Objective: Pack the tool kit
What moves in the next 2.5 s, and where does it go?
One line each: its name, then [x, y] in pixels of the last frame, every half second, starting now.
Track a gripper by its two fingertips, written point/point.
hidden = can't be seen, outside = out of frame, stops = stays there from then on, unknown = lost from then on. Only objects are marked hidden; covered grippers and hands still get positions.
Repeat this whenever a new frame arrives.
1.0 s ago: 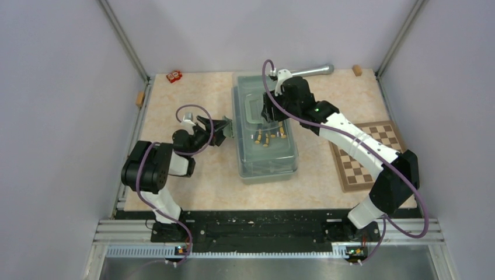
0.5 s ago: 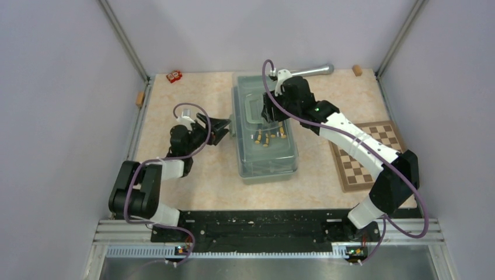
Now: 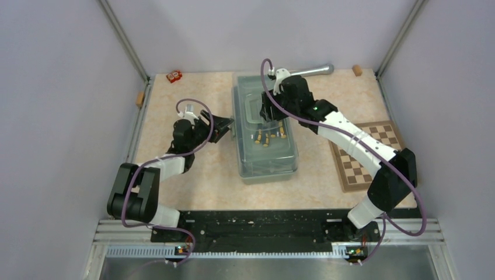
robot's left gripper: [229, 128]/[233, 120] [233, 130]/[234, 124] [232, 131]/[233, 124] [211, 118]/[221, 108] [144, 111]/[167, 99] [97, 125]/[125, 107]
robot's right gripper: [262, 113]/[273, 109] [262, 112]/[273, 108] [261, 111]/[272, 107] [273, 104]/[291, 99] [337, 92]/[367, 96] [379, 106]/[412, 116]

